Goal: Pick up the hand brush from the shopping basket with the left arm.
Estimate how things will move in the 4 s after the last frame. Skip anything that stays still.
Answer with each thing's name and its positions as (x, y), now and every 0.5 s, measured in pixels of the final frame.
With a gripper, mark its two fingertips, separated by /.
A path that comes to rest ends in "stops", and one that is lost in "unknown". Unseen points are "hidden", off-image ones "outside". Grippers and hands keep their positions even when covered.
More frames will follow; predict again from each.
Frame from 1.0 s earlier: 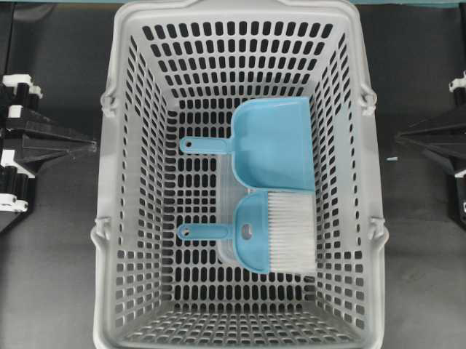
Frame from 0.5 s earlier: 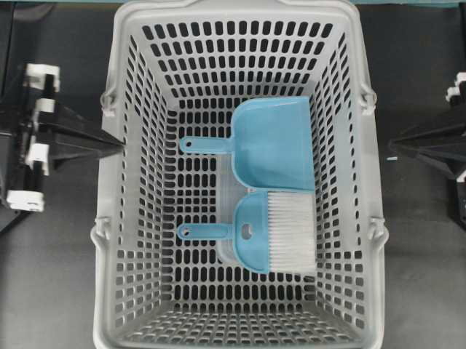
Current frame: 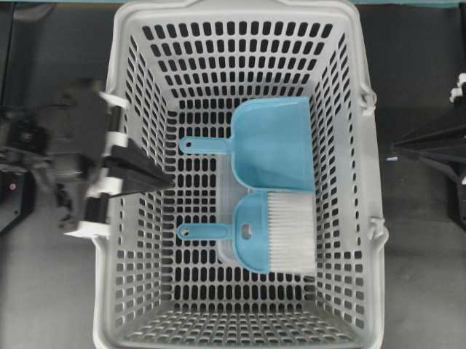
blue hand brush: (258, 232) (258, 232) (258, 232) (258, 232) (258, 234) (256, 232) (253, 230) (250, 231) (247, 231)
robot's left gripper: (174, 183)/(173, 189) (197, 172)/(194, 229) (212, 202)/(209, 256) (207, 216)/(206, 266) (207, 227)/(205, 255) (215, 227)/(214, 246) (224, 196)/(223, 219) (233, 199)/(232, 222) (237, 217)/(235, 237)
robot's right gripper: (408, 161)/(407, 147) (410, 188)/(403, 129) (410, 190)/(403, 132) (410, 191)/(403, 133) (409, 192)/(402, 134) (408, 193)/(402, 137) (416, 193)/(408, 135) stops

